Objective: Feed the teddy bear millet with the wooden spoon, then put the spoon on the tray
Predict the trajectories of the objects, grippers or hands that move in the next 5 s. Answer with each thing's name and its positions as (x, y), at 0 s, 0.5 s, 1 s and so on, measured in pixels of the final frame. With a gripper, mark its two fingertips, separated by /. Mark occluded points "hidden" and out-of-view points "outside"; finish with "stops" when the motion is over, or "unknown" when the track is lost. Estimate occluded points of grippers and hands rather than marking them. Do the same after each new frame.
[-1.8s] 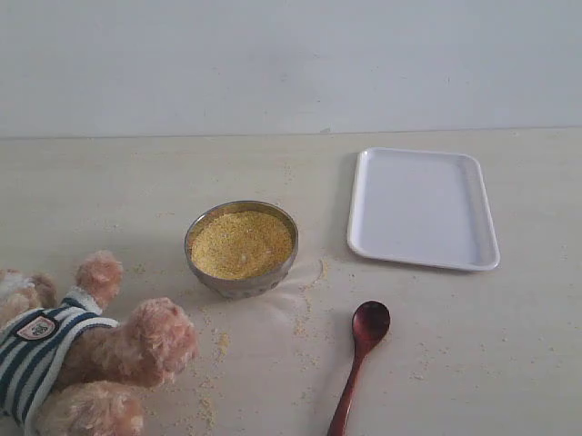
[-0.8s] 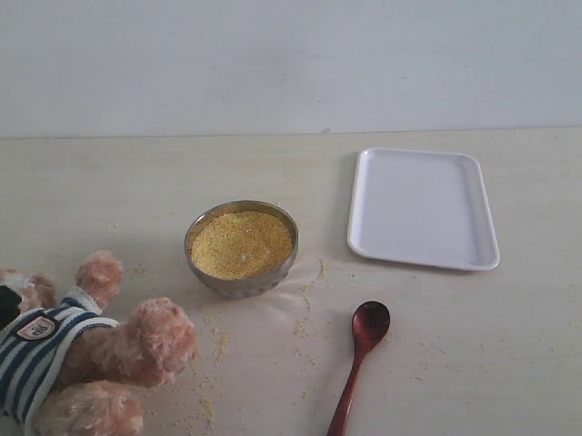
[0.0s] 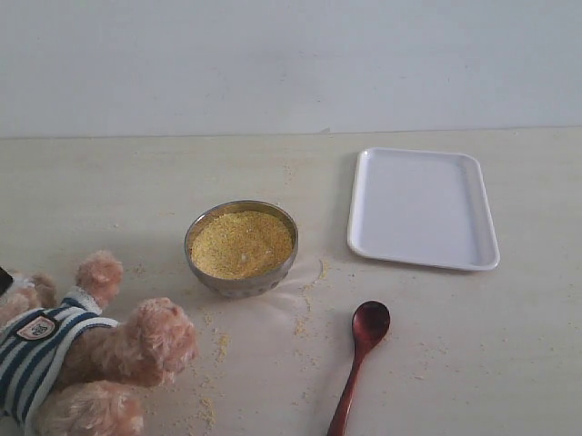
teddy bear in striped shirt: (71, 354) (67, 357) (69, 354) (71, 351) (85, 333) (102, 311) (120, 289) (48, 308) (85, 240) (97, 228) (100, 231)
metal bowl of millet: (241, 248) (241, 248) (241, 248) (241, 248) (247, 246) (254, 243) (261, 240) stops
robot's left gripper: outside/(5, 270) outside/(14, 328) outside/(6, 357) outside/(9, 341) (5, 398)/(62, 319) (81, 364)/(104, 326) (81, 263)/(105, 240) outside/(28, 253) (57, 204)/(76, 188) (63, 196)/(80, 178) (69, 198)/(85, 180)

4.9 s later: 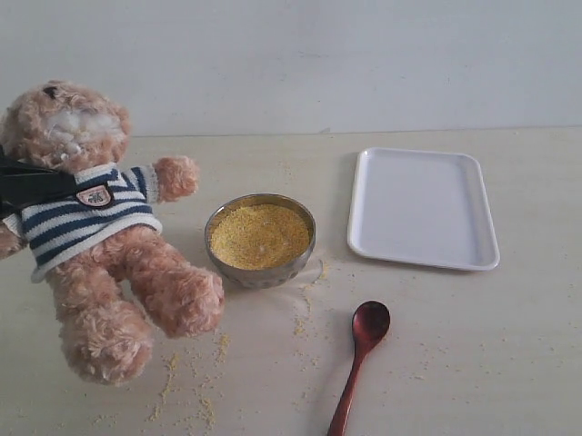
teddy bear in striped shirt: (100, 230) (100, 235) (99, 240) (99, 245) (98, 249) (98, 249) (98, 250) (98, 252) (98, 254) stops
robot's left gripper: (68, 199)/(85, 181) (69, 197)/(86, 182) (72, 206)/(89, 192) (72, 207)/(90, 194) (73, 210)/(90, 198) (73, 210)/(90, 198) (74, 211)/(91, 199) (74, 213)/(91, 201) stops
robot's right gripper: outside outside (546, 251)/(547, 252) (373, 323)/(374, 323) (306, 382)/(352, 364) (314, 380)/(363, 372) (299, 374)/(350, 362) (289, 434)/(330, 394) (305, 389)/(322, 374) (438, 129)/(439, 127) outside

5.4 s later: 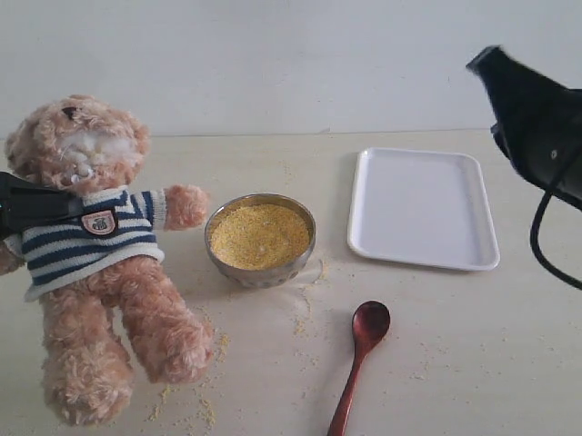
dark red wooden spoon: (357, 365) (357, 365) (357, 365) (357, 365) (357, 365) (357, 365) (362, 366) (377, 368) (385, 369) (385, 369) (380, 371)
robot's right gripper: (495, 125)/(496, 127) (367, 111)/(368, 110) (370, 345)/(372, 345) (328, 413)/(387, 397) (330, 403)/(388, 390) (326, 384)/(382, 373) (335, 376)/(391, 365) (353, 398)/(409, 384) (381, 412)/(435, 388) (380, 431)/(407, 419) (387, 429)/(401, 423)

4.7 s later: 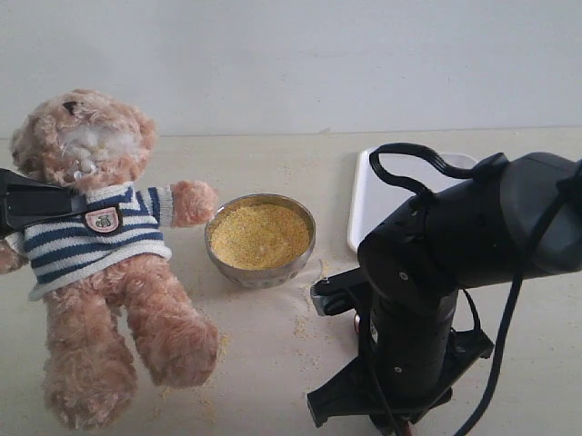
teddy bear in striped shirt: (103, 255) (104, 254) (104, 254) (100, 256) (94, 258) (93, 260) stops
dark red wooden spoon: (385, 369) (377, 373) (408, 337) (449, 258) (410, 185) (334, 185) (303, 203) (305, 222) (305, 233) (311, 234) (313, 231)
robot's left gripper: (81, 213)/(96, 201) (82, 213)/(97, 201) (82, 213)/(97, 201) (75, 217)/(92, 202) (61, 224)/(81, 206) (61, 225)/(81, 207) stops
robot's right gripper: (379, 432)/(409, 419) (387, 429)/(401, 423) (405, 386)/(417, 378) (507, 320)/(516, 308) (439, 175)/(446, 164) (359, 179)/(358, 166) (332, 204)/(328, 192) (332, 220)/(328, 209) (336, 239)/(332, 228) (331, 238)/(327, 226) (349, 254)/(348, 242)

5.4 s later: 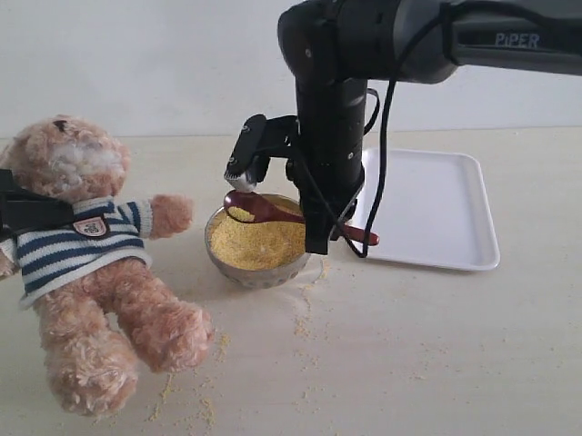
teddy bear in striped shirt: (92, 263) (106, 315) (126, 359) (145, 362) (146, 354) (146, 343) (148, 334) stops
dark red wooden spoon: (295, 218) (280, 194) (254, 182) (242, 203) (239, 217) (225, 222) (223, 213) (212, 217) (195, 230) hidden hidden
robot's left gripper: (61, 228)/(81, 211) (82, 250)/(98, 231) (97, 321)/(112, 294) (132, 338)/(144, 310) (133, 333)/(145, 306) (129, 319)/(142, 294) (139, 323)/(149, 294) (139, 323)/(149, 294) (139, 323)/(149, 294) (138, 323)/(149, 295) (139, 318)/(149, 290)
robot's right gripper: (327, 241)/(329, 230) (312, 248)/(317, 240) (267, 222)/(276, 214) (268, 233)/(278, 225) (255, 251)/(265, 243) (251, 261)/(260, 250) (245, 255)/(253, 243) (258, 243)/(262, 229) (236, 242)/(238, 227) (228, 222)/(228, 207) (242, 217)/(244, 202)

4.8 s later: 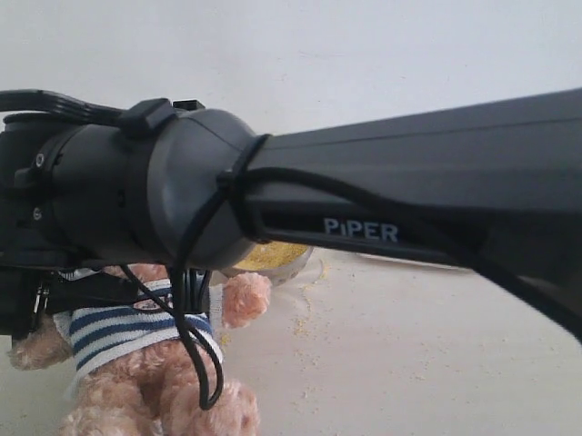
teddy bear in striped shirt: (149, 336) (153, 325) (156, 312) (156, 312) (156, 312) (156, 312) (156, 312) (156, 312) (156, 310) (157, 306) (143, 327)
dark red wooden spoon: hidden (266, 163) (315, 188) (320, 193) (310, 209) (306, 218) (301, 207) (301, 200) (302, 176) (309, 178) (315, 193)
robot's left gripper: (138, 324)/(149, 295) (140, 311)/(150, 284) (141, 295)/(150, 268) (141, 295)/(150, 268) (142, 295)/(150, 268) (142, 295)/(150, 268) (142, 295)/(150, 268) (142, 295)/(150, 268) (142, 294)/(150, 267) (142, 292)/(150, 264) (125, 322)/(133, 289)
robot's right gripper: (228, 220)/(227, 205) (301, 190)/(306, 178) (348, 207)/(350, 196) (363, 200)/(363, 189) (340, 222)/(340, 211) (335, 234)/(334, 223) (333, 210)/(333, 198) (337, 213)/(337, 201) (332, 205)/(332, 194) (338, 175)/(333, 165) (346, 178)/(339, 169)

